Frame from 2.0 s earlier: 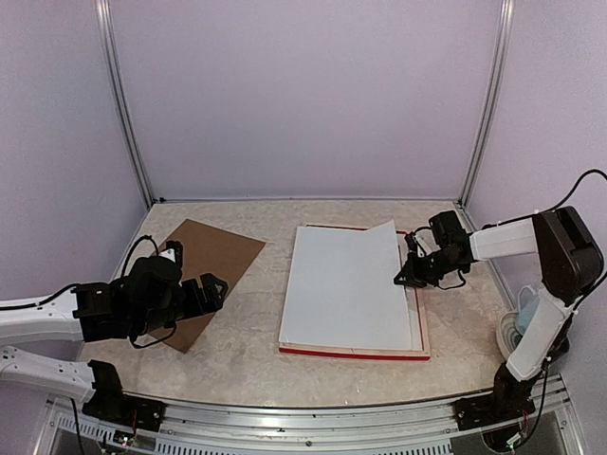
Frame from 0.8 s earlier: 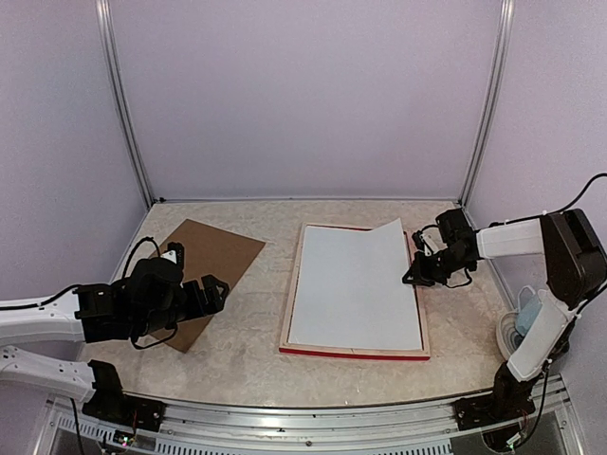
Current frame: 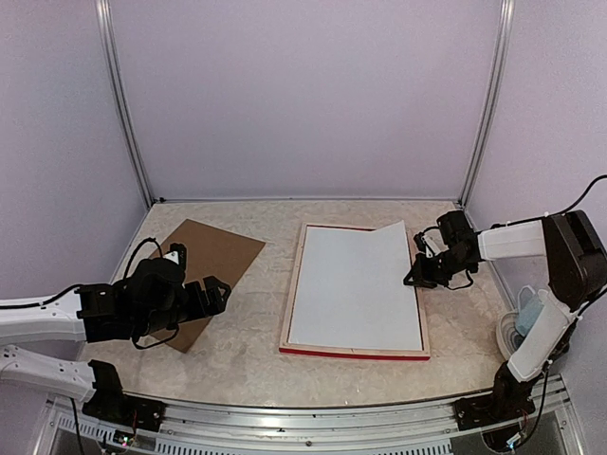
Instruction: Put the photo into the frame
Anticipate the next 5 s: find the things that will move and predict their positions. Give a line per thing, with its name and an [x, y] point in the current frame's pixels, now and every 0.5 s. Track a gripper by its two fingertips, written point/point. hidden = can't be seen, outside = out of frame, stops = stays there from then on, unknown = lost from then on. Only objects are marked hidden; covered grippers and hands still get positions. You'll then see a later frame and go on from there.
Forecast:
robot's left gripper: [195, 298]/[229, 289] [195, 300]/[229, 290] [195, 300]/[229, 290] [181, 279]/[216, 267] [150, 253]/[182, 235] [147, 253]/[173, 231] [147, 253]/[170, 231] [153, 261]/[176, 240] [159, 271]/[181, 249] [169, 278]/[190, 255] [181, 285]/[203, 263]
robot's right gripper: [406, 281]/[408, 282] [406, 274]/[416, 277] [404, 263]/[432, 267] [407, 260]/[435, 264] [404, 272]/[429, 277] [401, 259]/[424, 265] [381, 248]/[403, 252] [348, 260]/[372, 257] [332, 268]/[355, 261] [315, 267]/[338, 259] [306, 271]/[329, 263]

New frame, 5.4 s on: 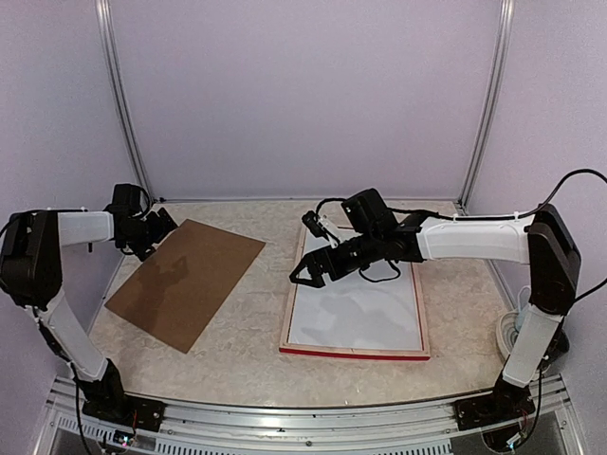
brown backing board: [187, 279] [187, 279] [187, 279] [195, 282] [210, 287] [214, 288] [215, 288] [218, 289] stops
robot's left gripper: [154, 249]/[176, 226] [144, 256]/[169, 238] [139, 261]/[165, 245] [147, 268]/[170, 248] [159, 274]/[181, 252] [162, 275]/[184, 254] [163, 276]/[185, 255] [166, 276]/[188, 255] [166, 281]/[188, 260] stops
robot's right gripper: [291, 279]/[314, 269] [294, 289]/[317, 279] [292, 292]/[315, 281] [280, 287]/[304, 278] [265, 282]/[292, 277] [255, 285]/[283, 284] [249, 283]/[280, 287] [247, 280]/[280, 288] stops

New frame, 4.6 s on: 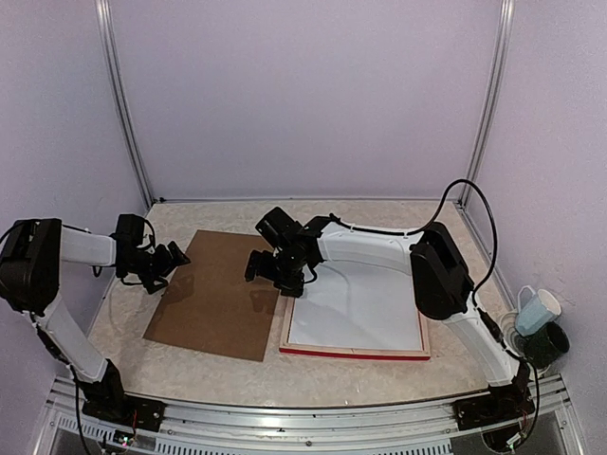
brown backing board: [223, 291] [222, 291] [220, 292] [218, 288] [215, 278] [207, 273] [190, 265] [176, 264] [172, 264] [174, 261] [186, 257]
robot's left gripper: [167, 283]/[189, 261] [167, 283]/[188, 261] [166, 283]/[187, 261] [166, 285]/[187, 263] [167, 289]/[188, 266] [175, 287]/[195, 263] [177, 282]/[195, 256] [162, 281]/[179, 255] [161, 288]/[178, 261] [168, 289]/[186, 263] [184, 291]/[202, 265]
robot's right gripper: [248, 280]/[282, 293] [245, 279]/[278, 292] [244, 280]/[275, 292] [243, 271]/[272, 283] [234, 243]/[261, 256] [219, 232]/[241, 243] [196, 213]/[217, 223] [180, 208]/[201, 217] [176, 212]/[196, 221] [173, 215]/[194, 223] [177, 221]/[199, 226]

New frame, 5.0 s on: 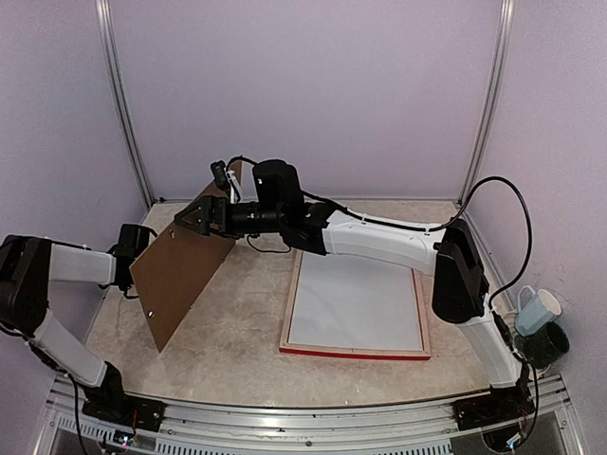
robot's left gripper: [184, 291]/[202, 265] [173, 267]/[191, 242] [172, 257]/[190, 232] [164, 212]/[179, 184] [159, 201]/[177, 172] [148, 218]/[169, 192] [152, 230]/[173, 205] [152, 203]/[173, 180] [162, 210]/[187, 198] [169, 213]/[191, 209] [179, 218]/[193, 217]
robot's right gripper: [177, 220]/[199, 226] [178, 223]/[202, 227] [175, 241]/[200, 243] [175, 248]/[200, 249] [174, 256]/[199, 257] [174, 261]/[199, 262] [176, 265]/[201, 265] [177, 267]/[202, 266] stops

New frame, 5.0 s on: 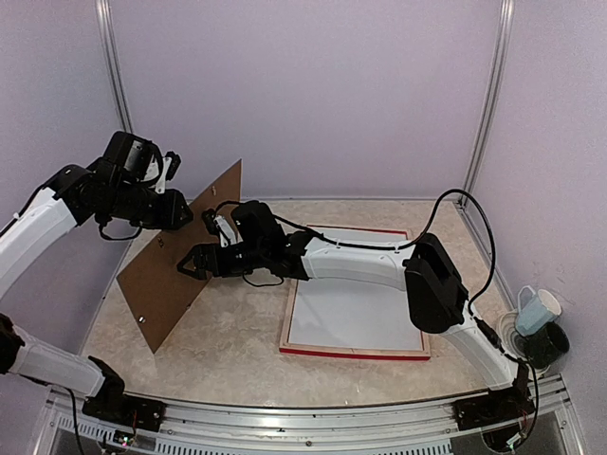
brown backing board: [183, 258] [183, 258] [184, 257] [191, 249] [209, 239] [238, 251] [253, 261] [264, 251] [269, 239] [269, 267] [268, 281]
robot's left gripper: [179, 217]/[192, 217] [185, 217]/[193, 218] [184, 214]/[186, 214] [183, 201]/[185, 201] [190, 187]/[192, 187] [216, 211]/[216, 211] [220, 225]/[221, 224] [222, 215]/[222, 215] [214, 214]/[214, 213] [207, 246]/[207, 246] [209, 264]/[209, 263]
robot's right gripper: [180, 269]/[206, 268] [181, 271]/[207, 270] [185, 276]/[211, 272] [212, 268]/[242, 256] [275, 256]/[309, 244] [302, 282]/[336, 269] [320, 291]/[354, 278] [370, 260]/[406, 256] [408, 251]/[439, 256] [411, 261]/[436, 269] [403, 266]/[422, 272]

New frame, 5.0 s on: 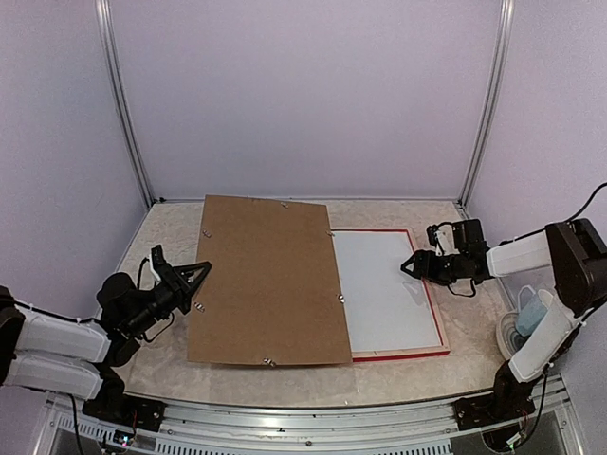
white photo sheet: [366, 288] [366, 288] [362, 288] [351, 289] [340, 290] [335, 292] stops
red wooden picture frame: [366, 291] [366, 291] [362, 291] [351, 292] [340, 293] [335, 294] stops
brown backing board: [268, 282] [273, 283] [273, 283] [268, 283] [263, 283] [266, 288] [274, 301] [280, 317] [282, 322] stops
robot's left gripper: [209, 265]/[209, 264] [214, 269]/[214, 268] [214, 268]/[214, 268] [201, 260]/[201, 259] [200, 270]/[200, 269] [206, 274]/[206, 274] [218, 285]/[218, 284] [230, 302]/[230, 301] [231, 305]/[231, 304] [228, 308]/[228, 307] [228, 312]/[228, 311]
robot's right gripper: [403, 267]/[421, 273] [402, 270]/[419, 276] [415, 272]/[435, 277] [416, 278]/[425, 281] [395, 288]/[404, 289] [388, 292]/[403, 293] [402, 278]/[425, 280] [377, 296]/[402, 289] [354, 321]/[380, 307] [348, 334]/[374, 316] [345, 338]/[370, 320]

